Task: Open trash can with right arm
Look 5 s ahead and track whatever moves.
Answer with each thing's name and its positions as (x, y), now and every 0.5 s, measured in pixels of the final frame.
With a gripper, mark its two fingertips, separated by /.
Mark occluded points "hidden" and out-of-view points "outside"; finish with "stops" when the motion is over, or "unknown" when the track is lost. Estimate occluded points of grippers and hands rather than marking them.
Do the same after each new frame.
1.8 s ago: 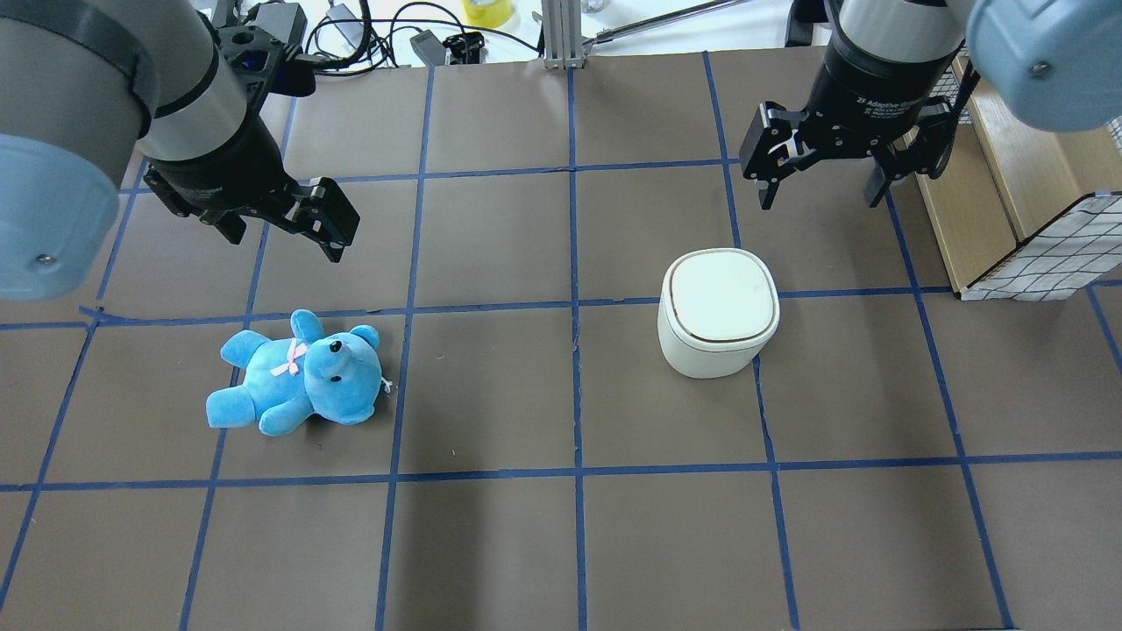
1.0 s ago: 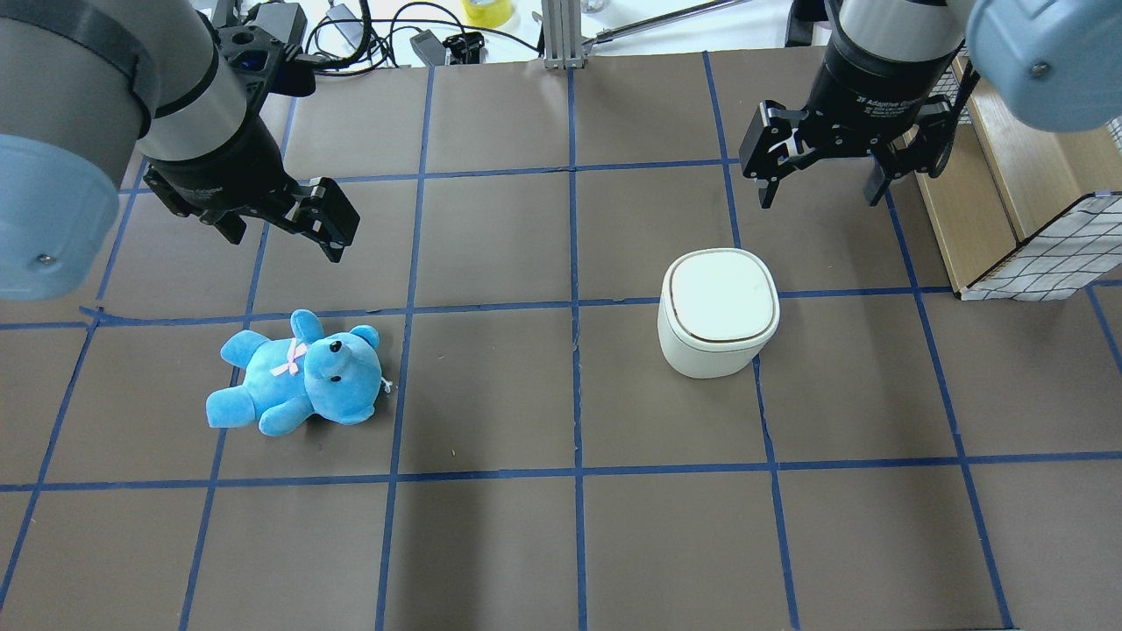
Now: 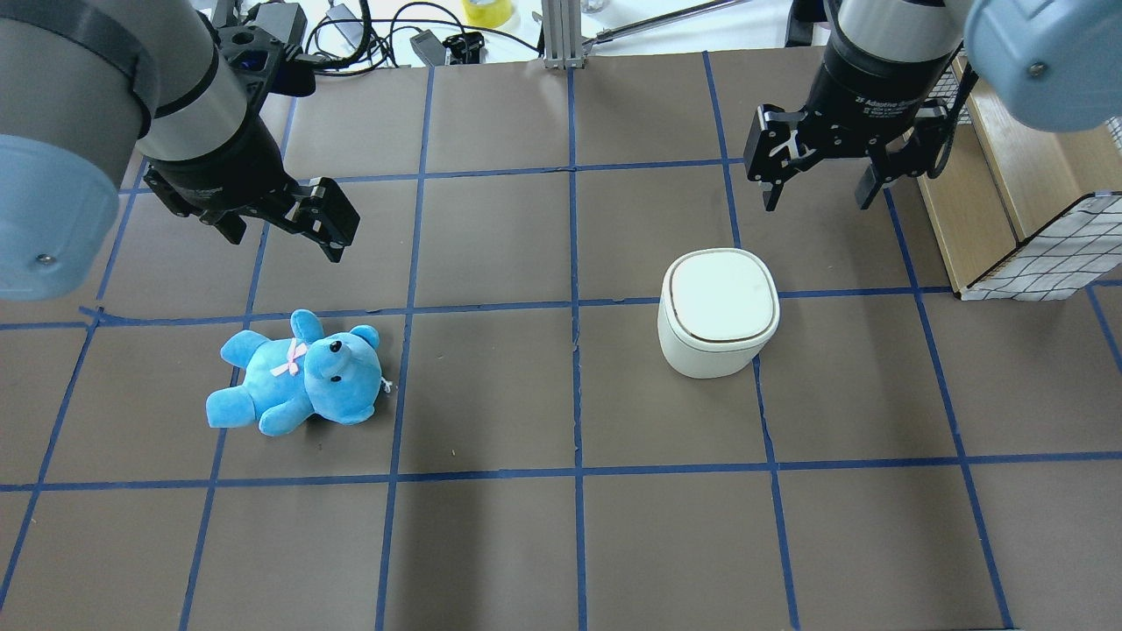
robot's right gripper: (772, 207)/(856, 205) (789, 239)/(806, 239) (776, 263)/(776, 263) (766, 290)/(766, 290) (763, 301)/(763, 301) (760, 299)/(761, 299) (762, 284)/(765, 284) (748, 226)/(807, 226) (758, 192)/(848, 190) (779, 192)/(878, 191) (789, 202)/(888, 203)

